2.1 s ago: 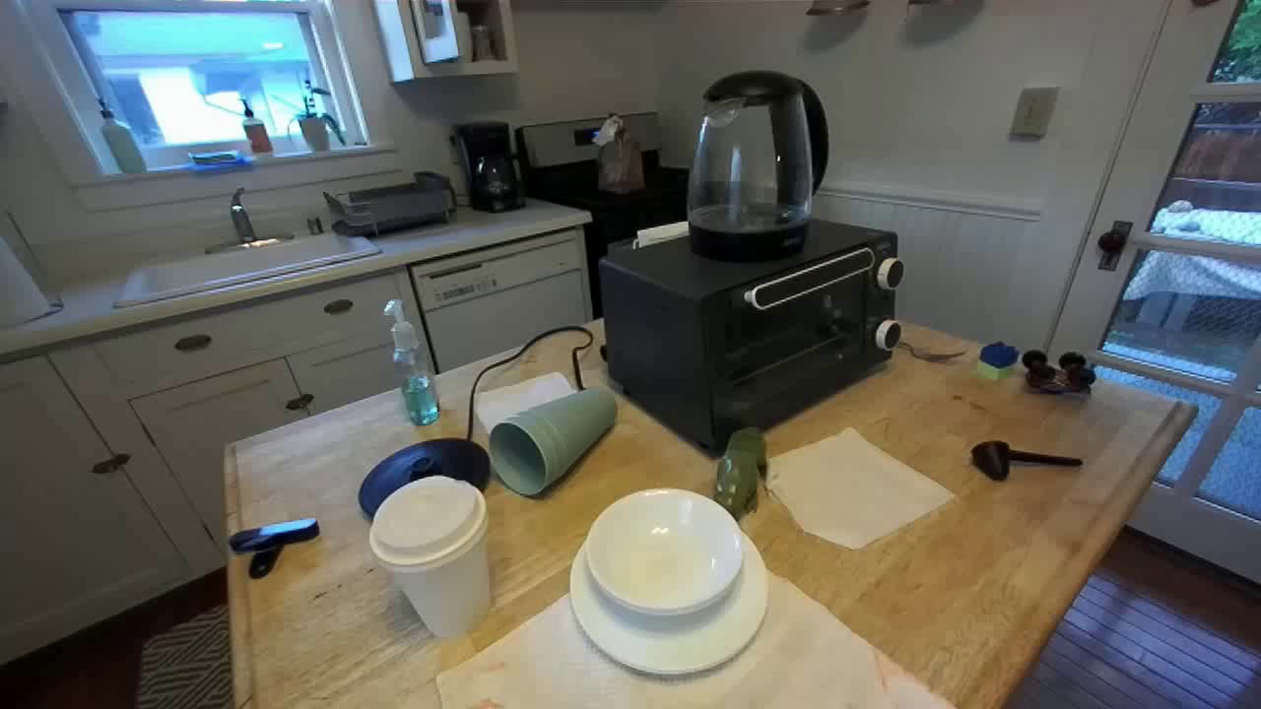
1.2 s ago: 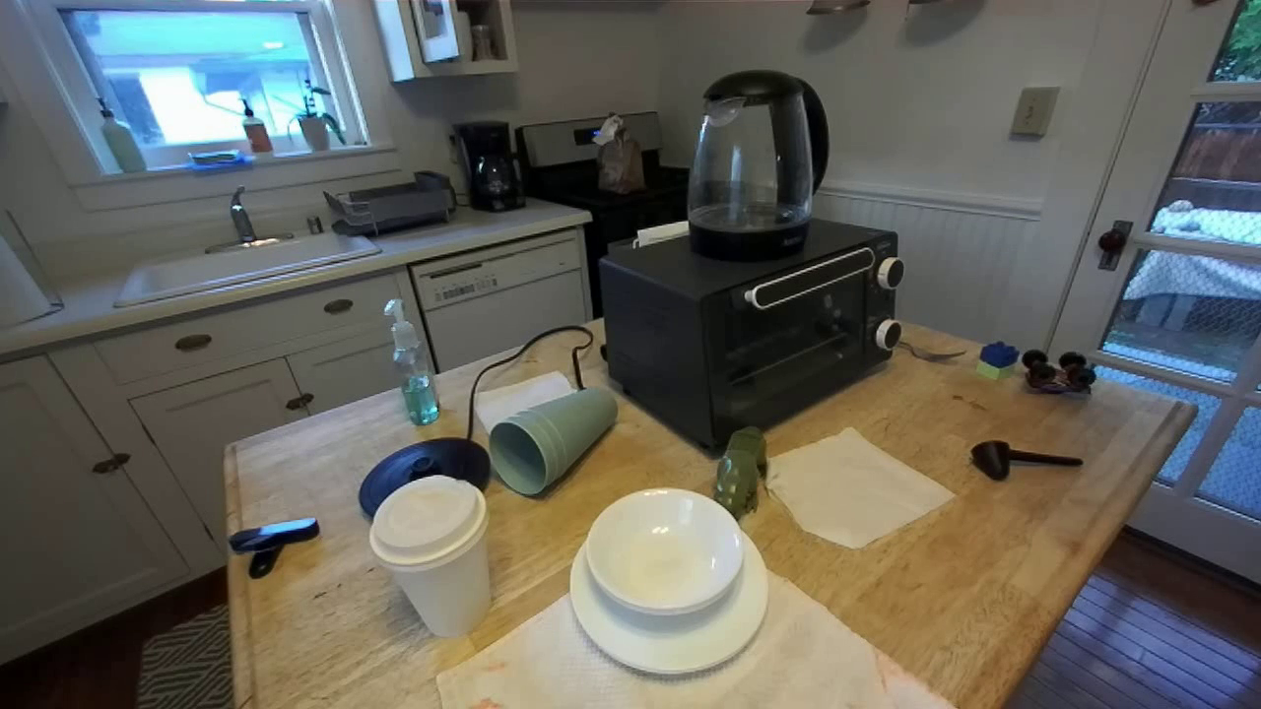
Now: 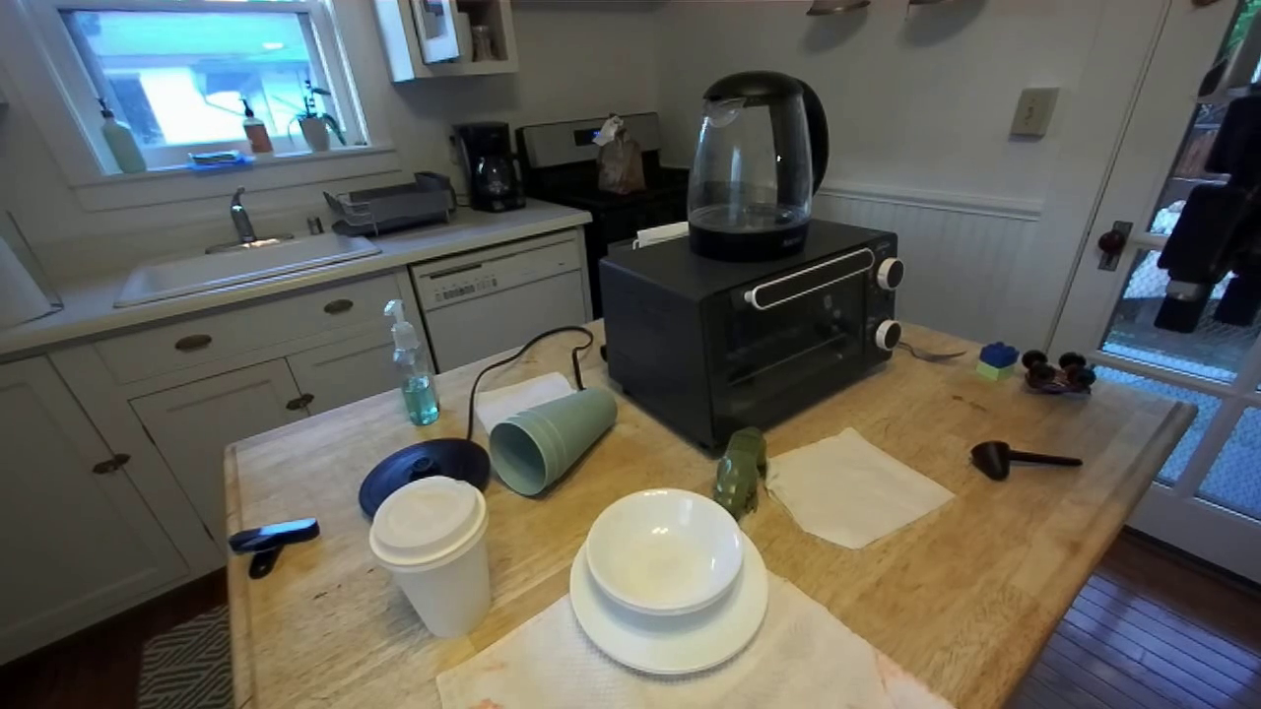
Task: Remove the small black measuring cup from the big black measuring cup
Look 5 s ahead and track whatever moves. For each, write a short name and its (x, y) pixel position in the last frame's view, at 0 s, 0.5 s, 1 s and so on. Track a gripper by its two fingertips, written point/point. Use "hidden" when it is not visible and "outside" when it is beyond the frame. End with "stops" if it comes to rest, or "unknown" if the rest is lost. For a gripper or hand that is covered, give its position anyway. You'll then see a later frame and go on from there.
gripper: (1227, 324)/(1172, 330) (1227, 321)/(1172, 327) (1227, 321)/(1171, 327) (1184, 356)/(1127, 360) (1103, 387)/(1065, 373) (1078, 394)/(1045, 379) (1071, 420)/(1043, 413) (1025, 436)/(1014, 437) (1021, 440)/(1012, 440) (1003, 427)/(1003, 426) (992, 426)/(1000, 416)

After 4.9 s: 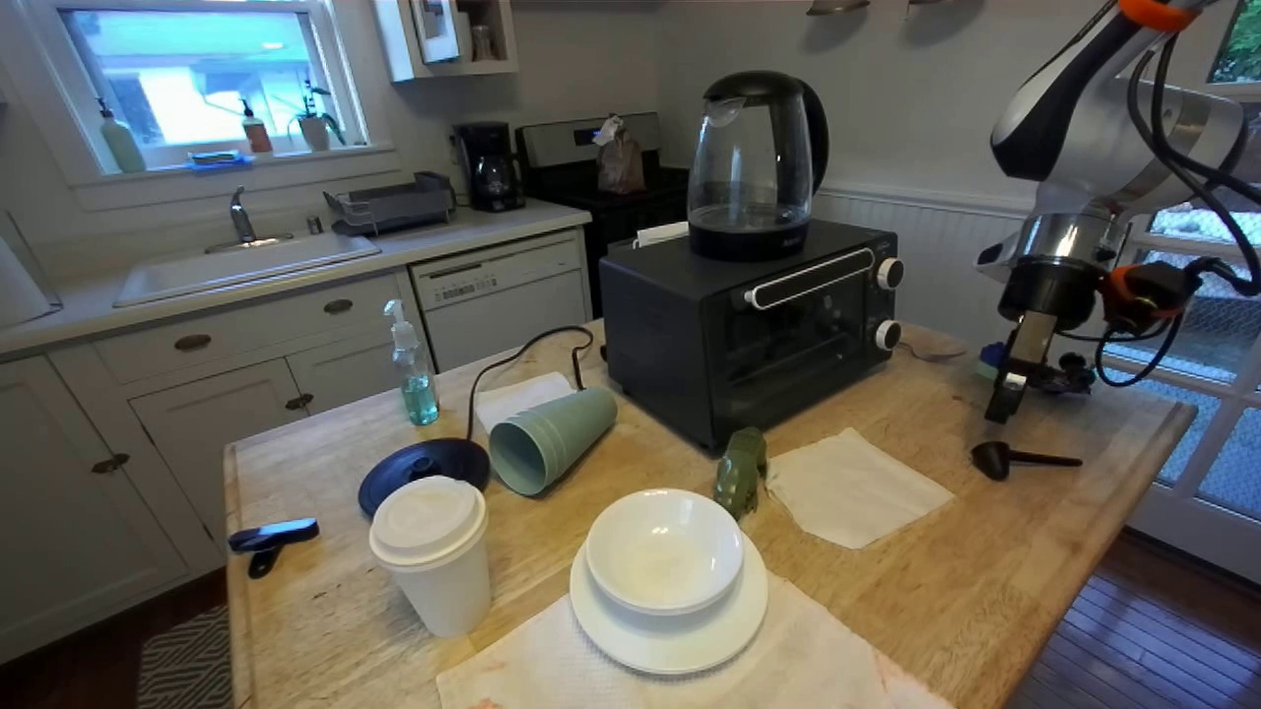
gripper: (995, 423)/(1002, 414) (986, 438)/(997, 428) (979, 442)/(984, 436) (976, 444)/(979, 441) (977, 444)/(978, 443) (976, 444)/(976, 443) (973, 439)/(973, 439) (976, 431)/(976, 431) (971, 434)/(976, 428) (969, 437)/(976, 428) (970, 442)/(973, 439)

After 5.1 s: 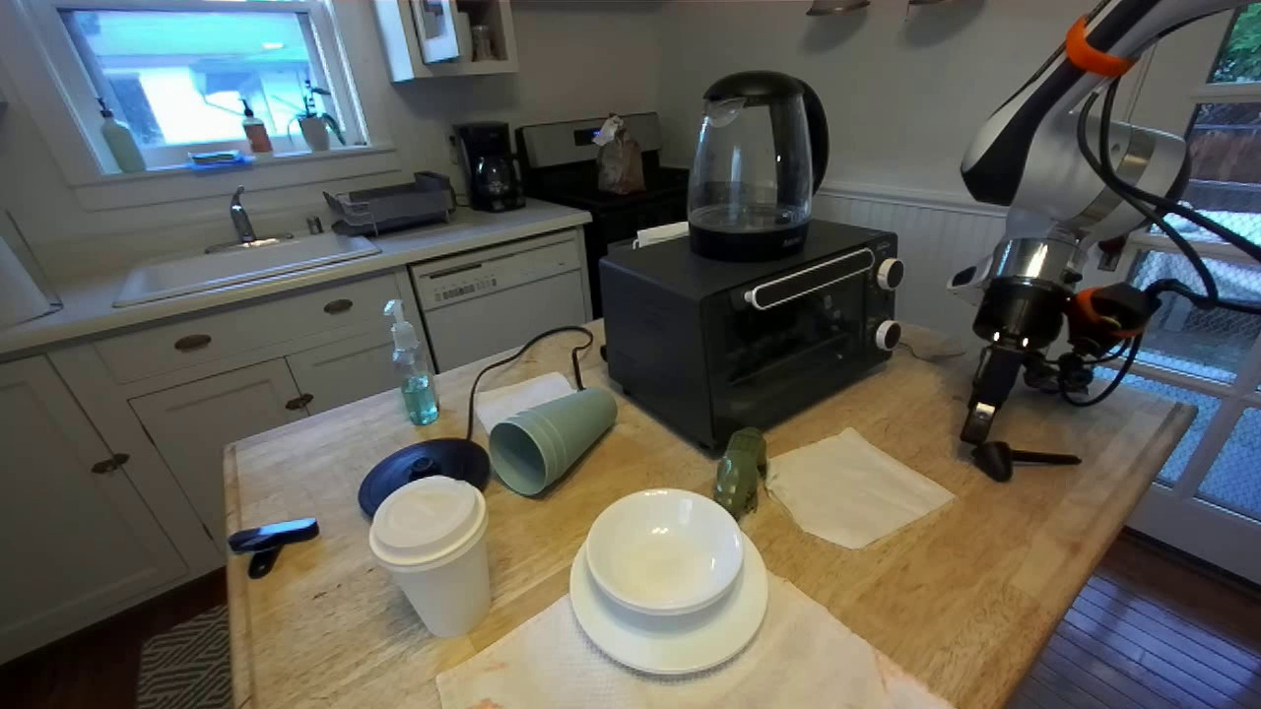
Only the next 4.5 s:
small black measuring cup: (1011, 457) (1008, 454) (1002, 449) (996, 444) (979, 429) (961, 428) stops
gripper: (970, 444)/(973, 441) (972, 448)/(974, 445) (973, 447)/(973, 447) (970, 439)/(970, 439) (954, 421)/(954, 421) (933, 419)/(933, 418) (934, 417)/(934, 412) (948, 379)/(950, 365) (959, 351)/(967, 333) (978, 319)/(972, 305)

